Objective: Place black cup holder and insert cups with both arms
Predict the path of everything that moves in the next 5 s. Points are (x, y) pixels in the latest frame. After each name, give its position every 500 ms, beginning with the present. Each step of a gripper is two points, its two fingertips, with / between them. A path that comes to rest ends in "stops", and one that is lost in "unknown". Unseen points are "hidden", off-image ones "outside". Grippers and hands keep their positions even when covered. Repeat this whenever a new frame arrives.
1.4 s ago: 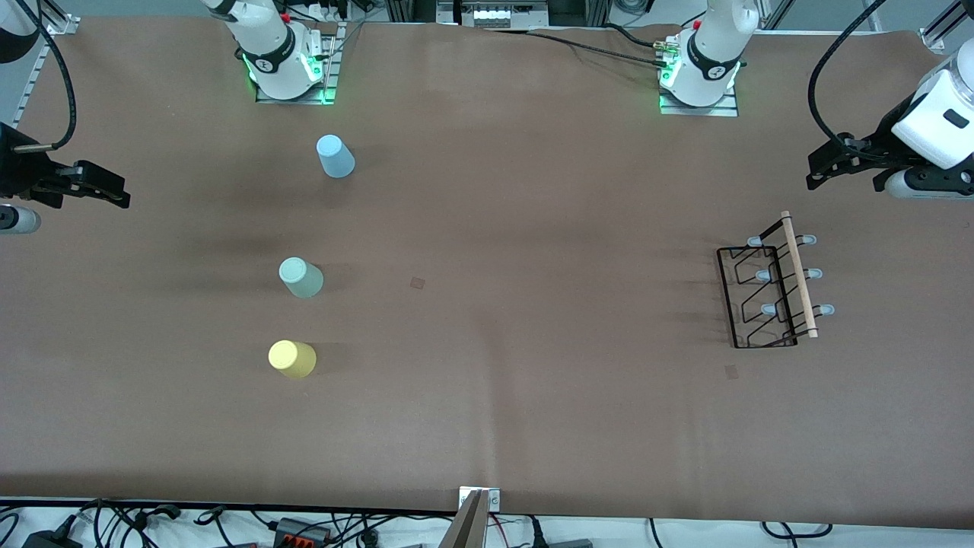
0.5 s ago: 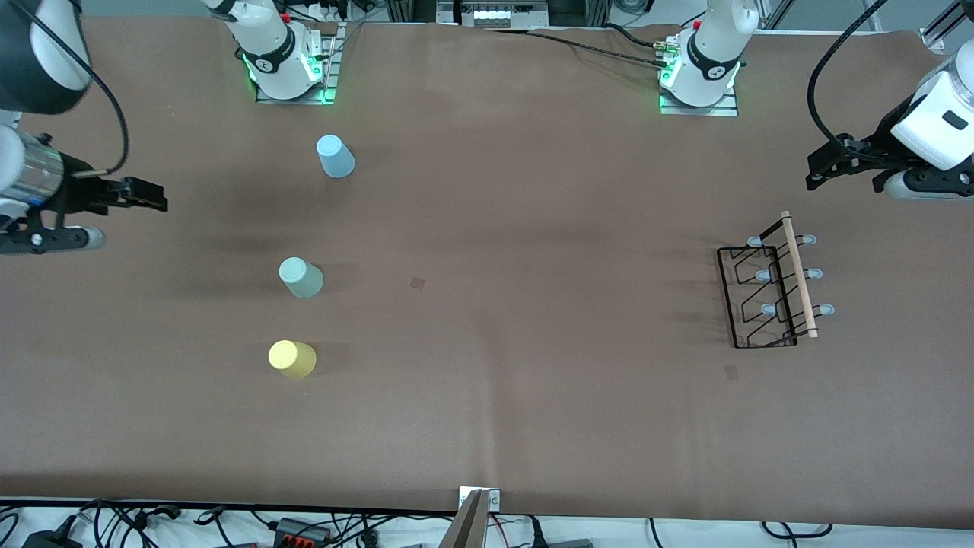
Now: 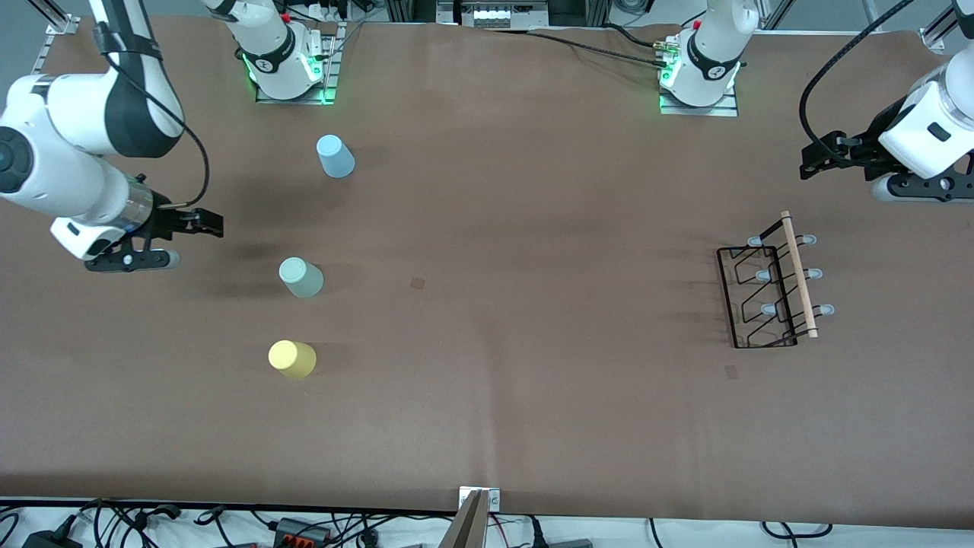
black wire cup holder with wooden handle: (773, 285) (773, 285) (773, 285) (773, 285) (772, 285) (770, 285) (778, 280) (740, 268) (670, 256) (602, 246) (533, 237)
robot's left gripper: (804, 174)/(863, 175) (796, 205)/(853, 206) (794, 245)/(847, 244) (775, 280)/(822, 279) (771, 282)/(815, 280) (786, 282)/(798, 281) (794, 281)/(802, 281) (775, 265)/(784, 265) (638, 238)/(647, 240) (525, 221)/(533, 221) (504, 222)/(512, 222)
robot's right gripper: (172, 235)/(219, 232) (174, 231)/(221, 228) (175, 230)/(223, 227) (174, 227)/(222, 223) (174, 227)/(222, 223) (188, 243)/(235, 240) (225, 264)/(269, 264) (253, 278)/(295, 279) (272, 279)/(312, 281) stops

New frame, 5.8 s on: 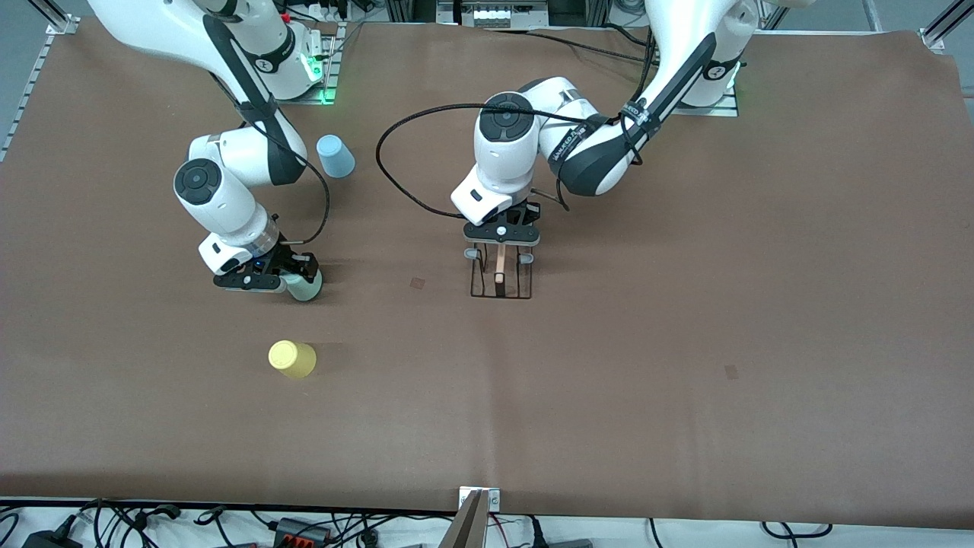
pale green cup: (301, 280) (288, 256) (290, 236) (367, 205) (459, 167) (471, 176) (480, 181) (478, 197) stops
robot's left gripper: (499, 228)/(506, 228) (494, 232)/(528, 233) (596, 237)/(650, 239) (747, 231)/(809, 233) (845, 240)/(915, 240) (829, 242)/(896, 243) (822, 237)/(886, 238) (816, 210)/(879, 212) stops
robot's right gripper: (282, 278)/(309, 280) (261, 247)/(292, 248) (255, 237)/(288, 237) (351, 195)/(383, 202) (449, 152)/(478, 161) (453, 171)/(482, 179) (462, 171)/(491, 179) (450, 178)/(490, 189) (325, 239)/(371, 245) (239, 305)/(286, 299) (245, 350)/(290, 343)

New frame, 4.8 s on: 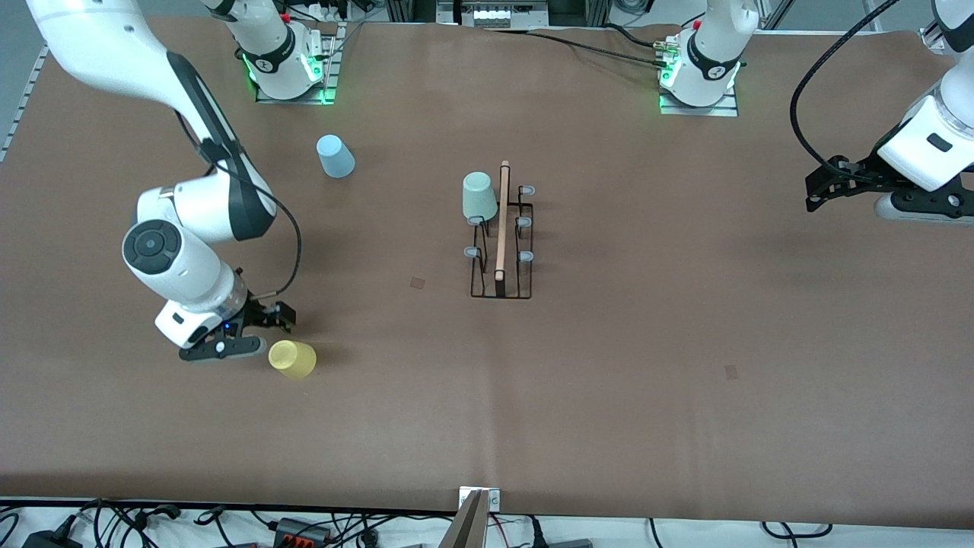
yellow cup: (292, 359) (292, 359) (292, 359) (291, 357) (317, 305) (419, 263) (466, 253) (472, 252) stops
robot's right gripper: (240, 338)/(286, 332) (258, 358)/(302, 351) (265, 360)/(307, 353) (272, 356)/(301, 352) (296, 300)/(328, 301) (411, 242)/(442, 251) (446, 250)/(476, 259) (458, 243)/(487, 252) (452, 244)/(482, 252) (415, 261)/(457, 277) (295, 254)/(343, 270)

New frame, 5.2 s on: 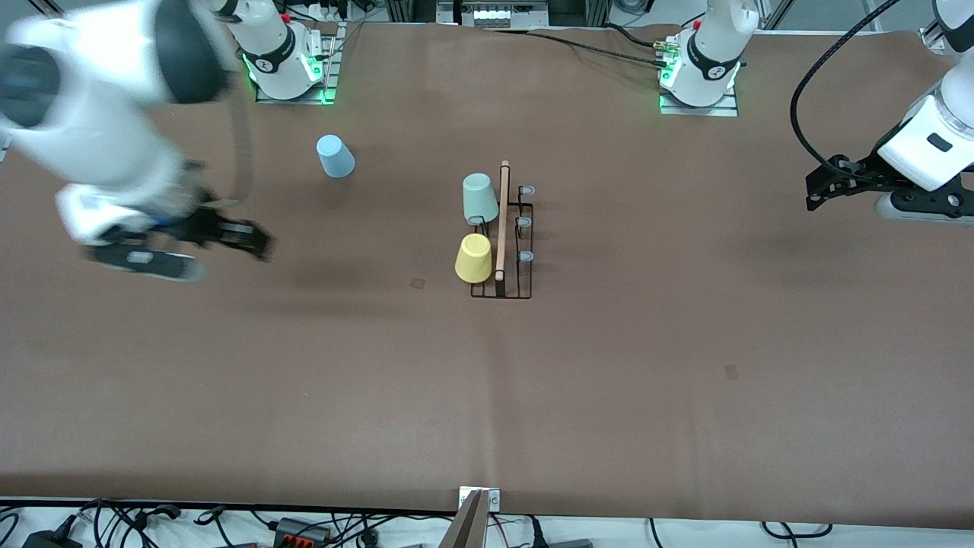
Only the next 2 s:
robot's right gripper: (201, 244)/(255, 255) (43, 205)/(103, 215) (40, 191)/(102, 194) (57, 203)/(119, 203) (67, 202)/(126, 204)

